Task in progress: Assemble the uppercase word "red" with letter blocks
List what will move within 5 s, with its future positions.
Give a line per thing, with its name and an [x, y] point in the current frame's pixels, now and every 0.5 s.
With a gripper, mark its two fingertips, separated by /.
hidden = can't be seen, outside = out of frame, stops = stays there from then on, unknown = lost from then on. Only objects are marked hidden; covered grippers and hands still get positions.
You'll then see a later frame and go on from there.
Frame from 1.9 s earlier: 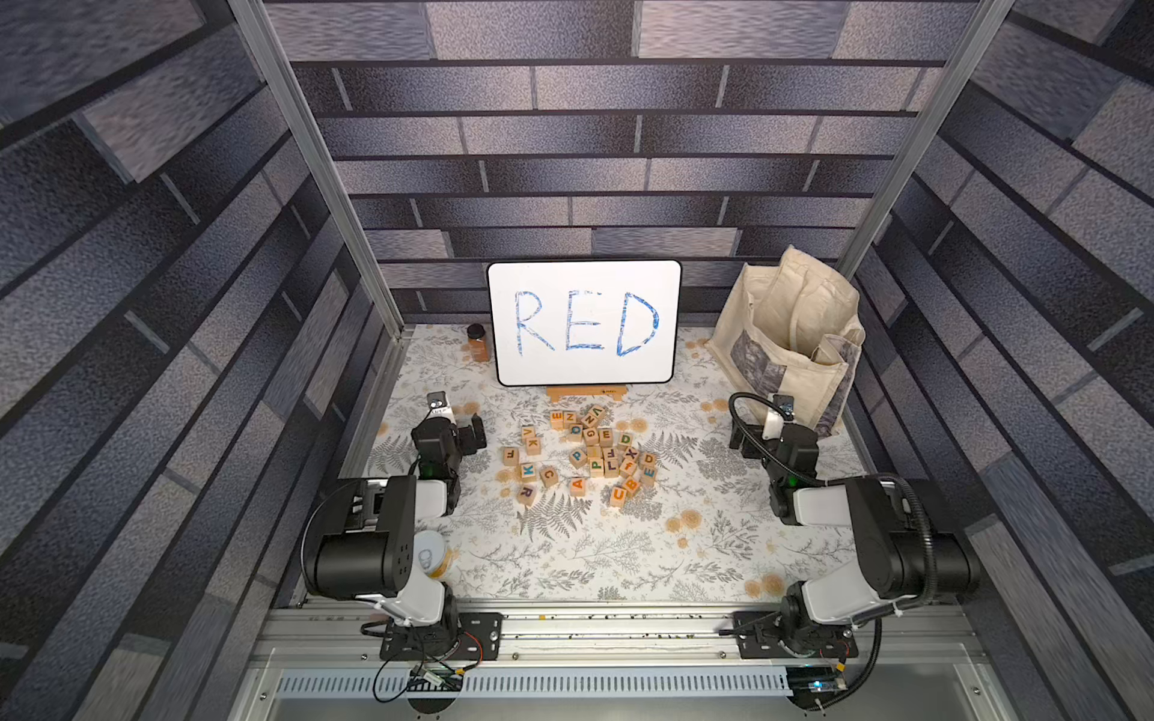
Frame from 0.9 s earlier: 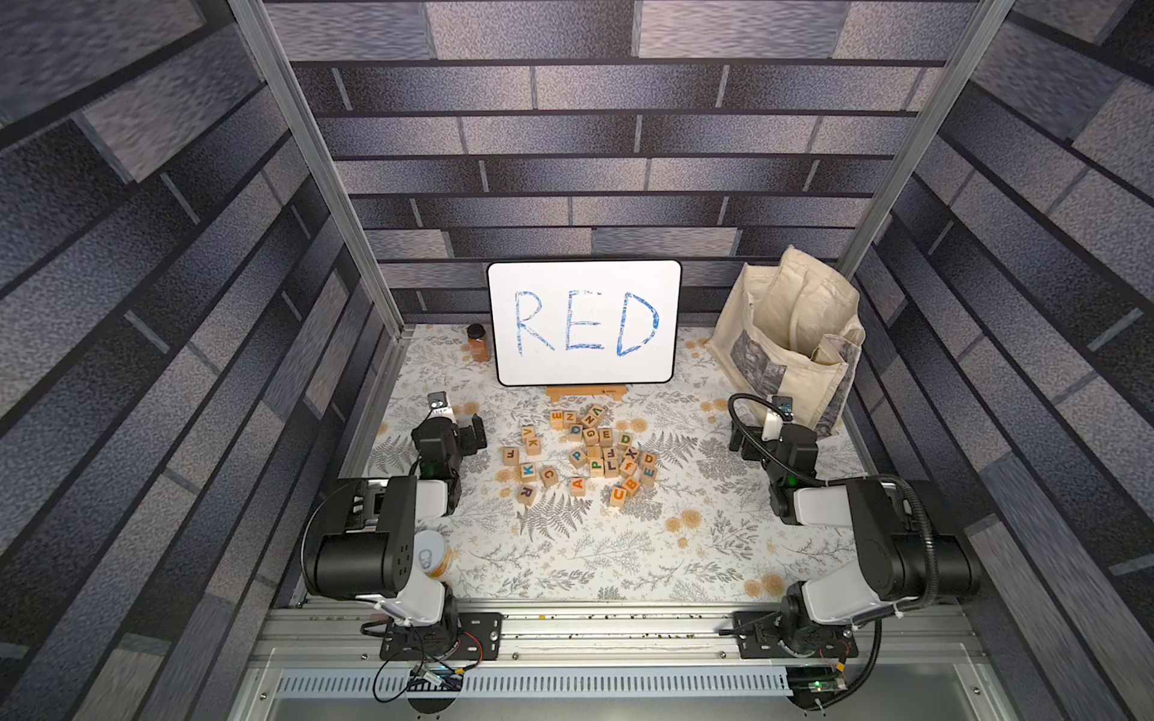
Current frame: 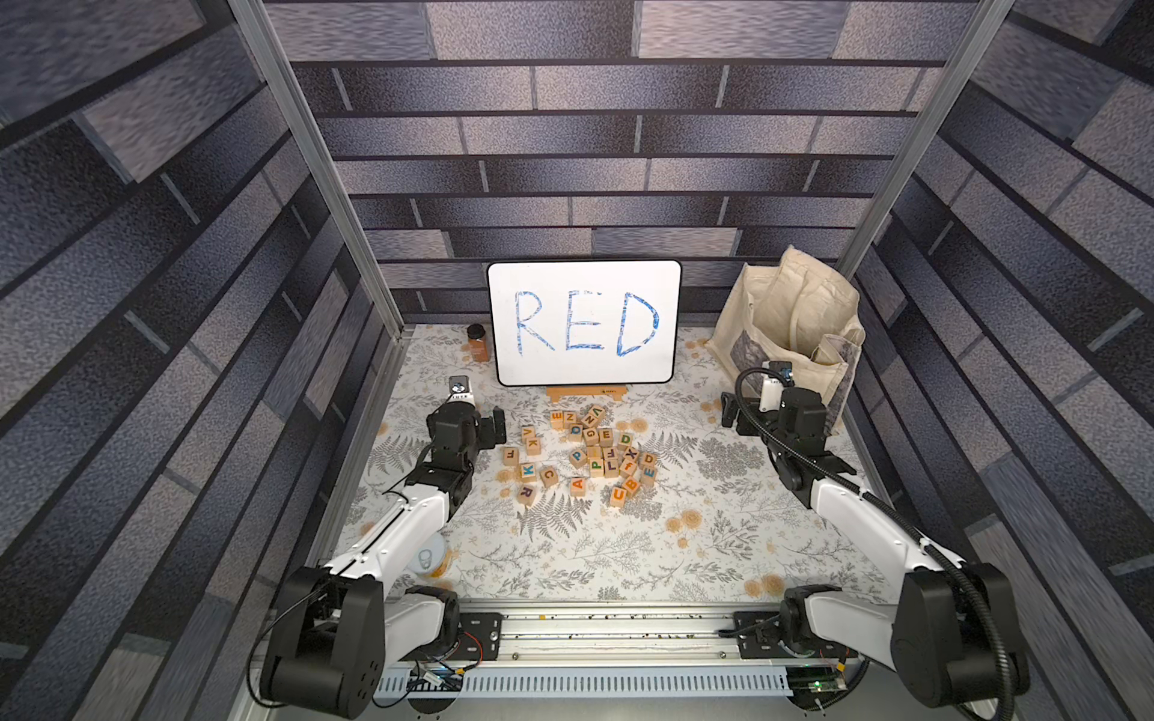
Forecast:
robot's left gripper: [450, 412]/[496, 409] [486, 425]/[534, 432] [499, 448]/[548, 458] [497, 480]/[545, 486] [503, 484]/[549, 486] [505, 482]/[546, 485] [512, 486]/[543, 491] [520, 493]/[540, 498] [523, 494]/[537, 495] [520, 501]/[535, 497] [515, 523]/[527, 512]
robot's right gripper: [722, 395]/[765, 397] [685, 410]/[727, 404] [660, 433]/[702, 423] [647, 443]/[688, 435] [631, 467]/[671, 456] [618, 473]/[657, 460] [608, 470]/[646, 457] [608, 469]/[647, 455] [610, 473]/[649, 458] [610, 498]/[644, 478] [618, 526]/[651, 496]

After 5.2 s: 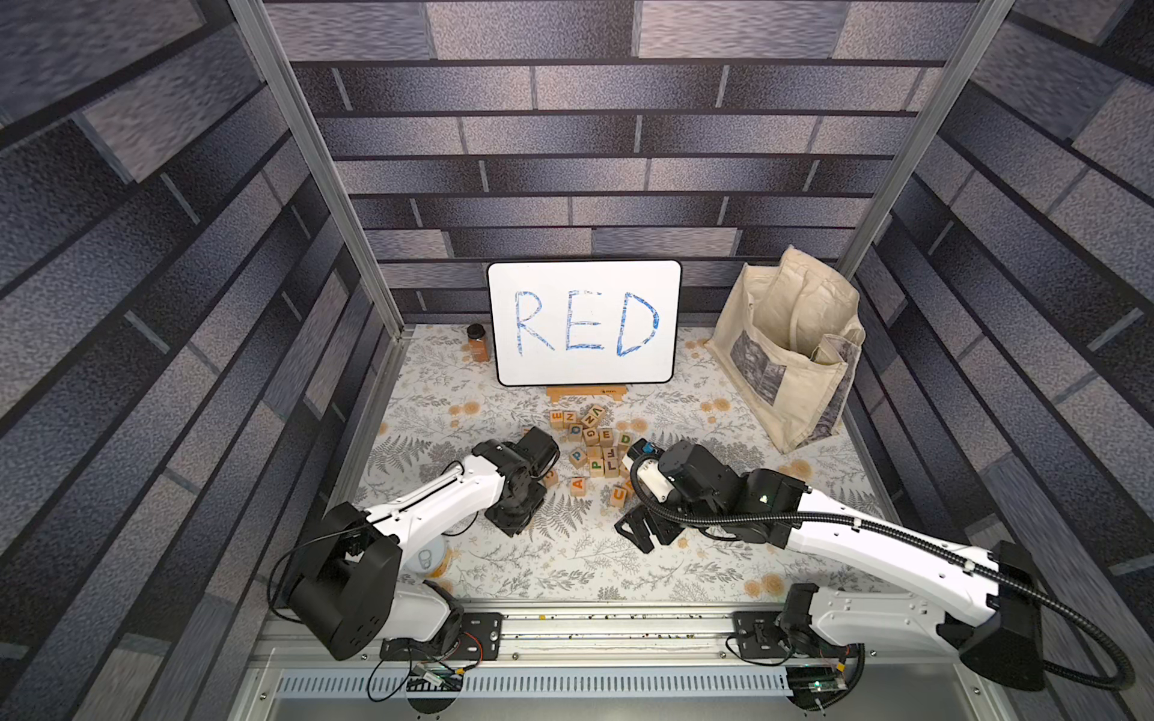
robot's left gripper: [518, 526]/[528, 513] [521, 525]/[527, 509] [518, 530]/[534, 488] [489, 529]/[526, 494] [496, 511]/[542, 503] [507, 507]/[541, 509] [511, 510]/[539, 515] [521, 512]/[536, 515] [531, 513]/[546, 514] [543, 508]/[558, 509] [565, 515]/[580, 516]
robot's right gripper: [616, 529]/[650, 499] [612, 527]/[648, 496] [613, 524]/[649, 493] [612, 524]/[648, 494] [603, 543]/[638, 509] [602, 549]/[637, 514] [603, 546]/[639, 512] [606, 545]/[642, 511] [606, 545]/[642, 511] [604, 545]/[641, 512] [617, 552]/[653, 521]

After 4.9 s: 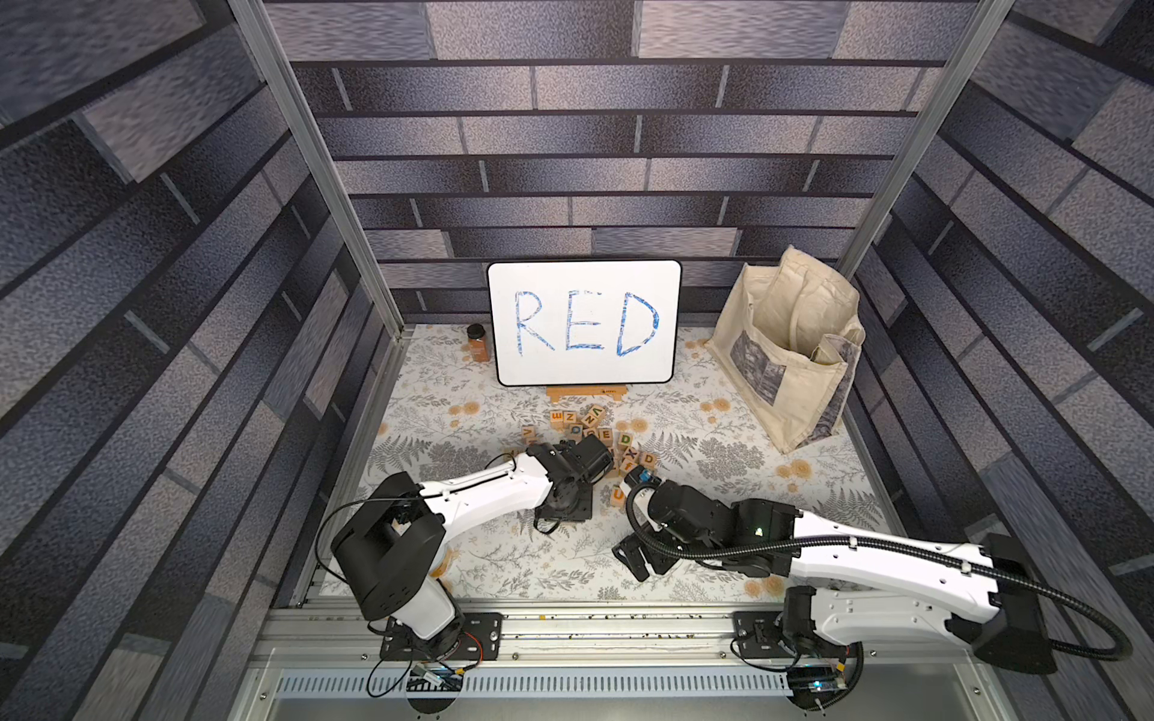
robot's left gripper: [563, 513]/[578, 513] [569, 522]/[585, 522] [569, 526]/[587, 526] [562, 526]/[592, 525] [545, 496]/[593, 490] [528, 487]/[576, 478] [519, 491]/[567, 480] [525, 499]/[571, 491] [547, 484]/[590, 484] stops
robot's right gripper: [614, 551]/[651, 520] [627, 557]/[663, 527] [628, 557]/[665, 527] [632, 557]/[669, 528] [629, 545]/[668, 522] [612, 525]/[655, 510] [606, 497]/[652, 490] [631, 487]/[678, 481] [643, 492]/[686, 480] [651, 491]/[675, 483] [644, 483]/[666, 475]

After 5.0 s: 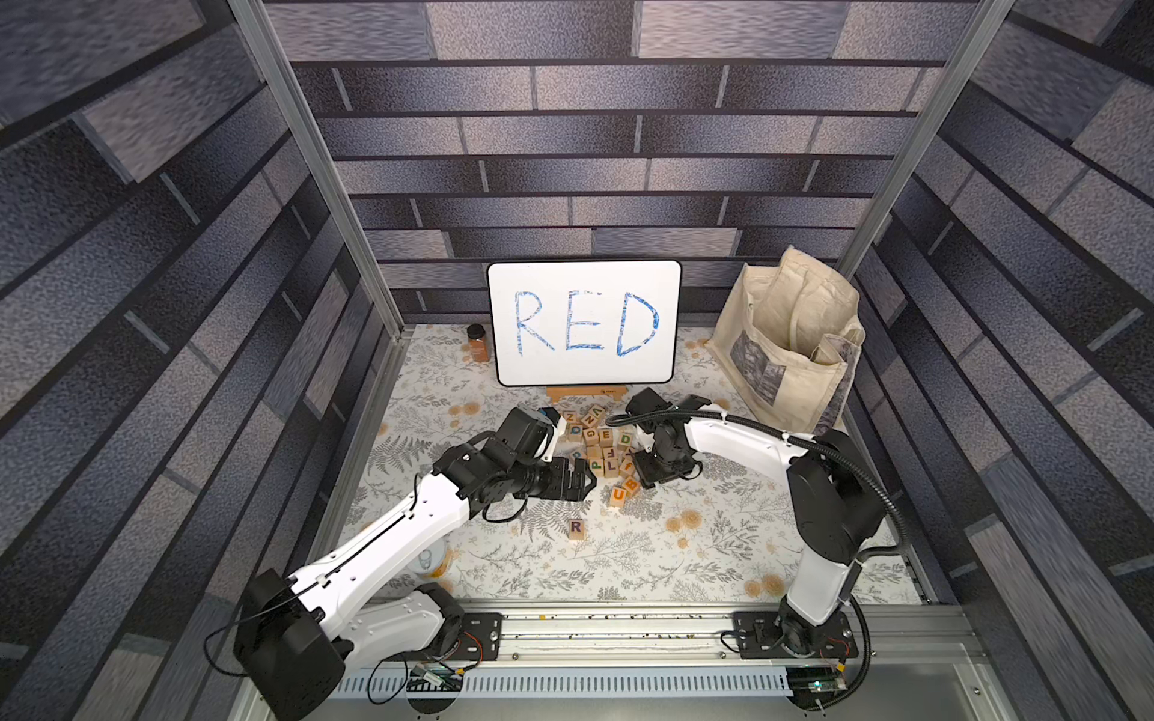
wooden letter E block: hidden [646, 483] [646, 483] [654, 483] [658, 483] [659, 484] [662, 485] [667, 483] [669, 485] hidden hidden
robot's left gripper: [552, 481]/[595, 483] [544, 475]/[587, 474] [542, 475]/[584, 474] [539, 483]/[581, 480] [542, 483]/[584, 481] [554, 492]/[598, 500] [549, 495]/[595, 504] [549, 495]/[595, 504] [548, 494]/[594, 503] [540, 498]/[586, 509] [528, 511]/[573, 524]
robot's right gripper: [644, 484]/[667, 476] [642, 474]/[659, 467] [644, 472]/[659, 466] [650, 478]/[667, 478] [650, 476]/[673, 476] [653, 485]/[677, 478] [657, 485]/[676, 479] [662, 483]/[674, 480] [661, 486]/[673, 486] [650, 491]/[663, 492] [634, 505]/[648, 506]

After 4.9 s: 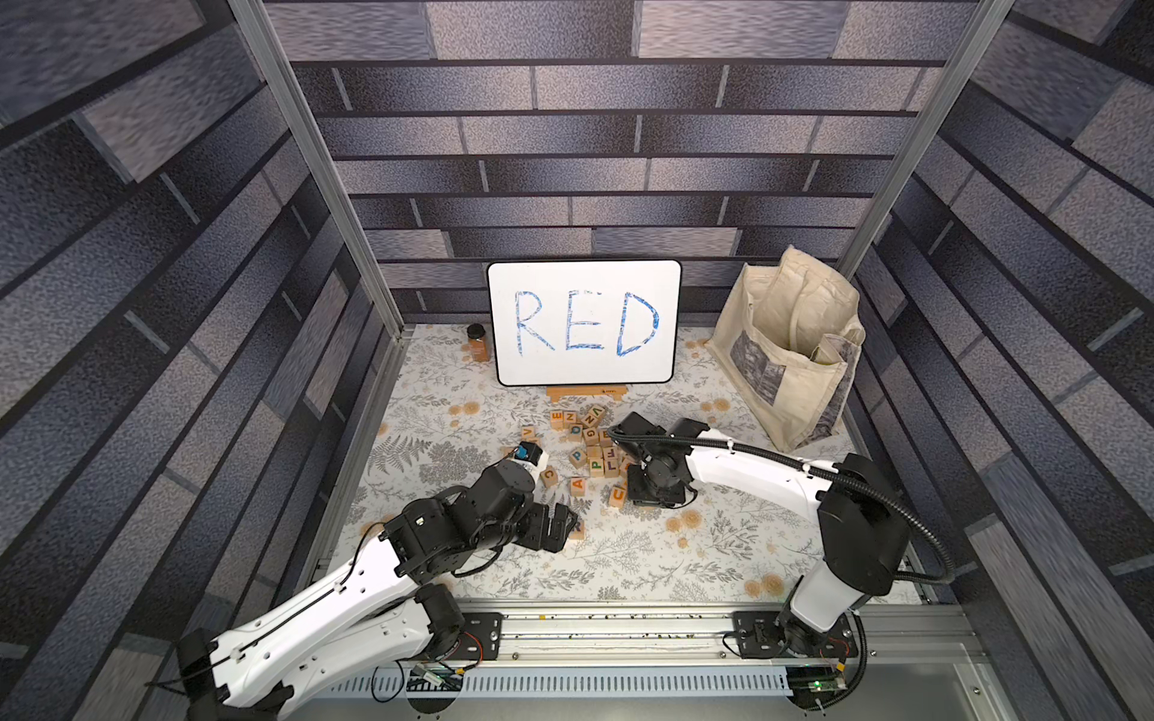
robot's left gripper: [530, 508]/[576, 521] [524, 523]/[568, 539] [514, 538]/[558, 553] [508, 542]/[552, 556] [505, 540]/[550, 554] [503, 541]/[548, 555] [503, 540]/[548, 554] [501, 531]/[547, 545] [504, 510]/[552, 518] [512, 489]/[560, 491] [523, 473]/[570, 473]
robot's right gripper: [638, 502]/[651, 503] [619, 515]/[633, 515] [596, 525]/[609, 524] [591, 531]/[605, 530] [591, 533]/[604, 532] [590, 532]/[606, 531] [590, 529]/[609, 528] [589, 517]/[615, 516] [587, 495]/[634, 495] [589, 460]/[635, 462] [601, 443]/[642, 444]

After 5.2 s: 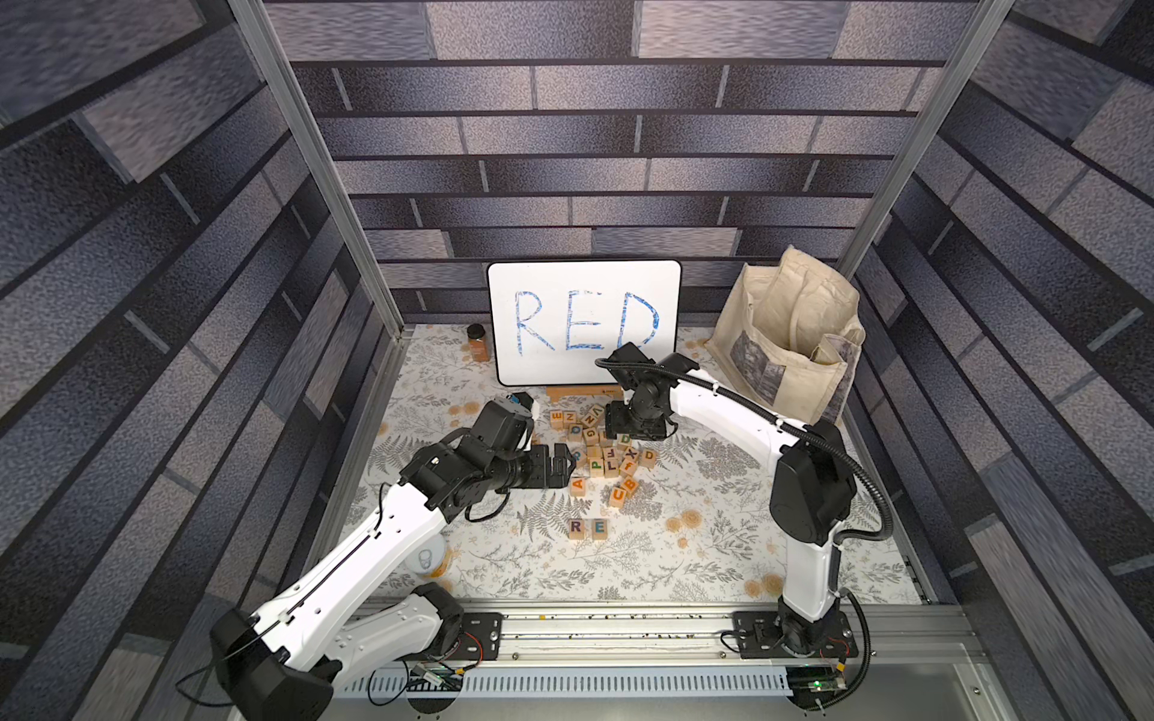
wooden letter D block: [624, 442] [624, 442] [624, 442] [625, 441] [628, 440] [633, 438] [637, 433] [639, 435] [635, 451] [631, 469] [631, 487]
robot's left gripper: [528, 465]/[574, 464] [533, 452]/[578, 449] [539, 447]/[583, 443] [542, 443]/[586, 440] [543, 443]/[586, 440] [544, 443]/[587, 439] [549, 444]/[592, 442] [550, 453]/[594, 455] [546, 470]/[591, 474] [542, 487]/[588, 493] [536, 505]/[582, 514]
robot's right gripper: [610, 435]/[642, 437] [615, 434]/[637, 436] [619, 434]/[640, 436] [619, 434]/[635, 436] [623, 437]/[634, 438] [628, 439]/[640, 440] [630, 428]/[642, 429] [631, 433]/[643, 434] [625, 444]/[638, 444] [623, 464]/[637, 465] [621, 484]/[635, 485]

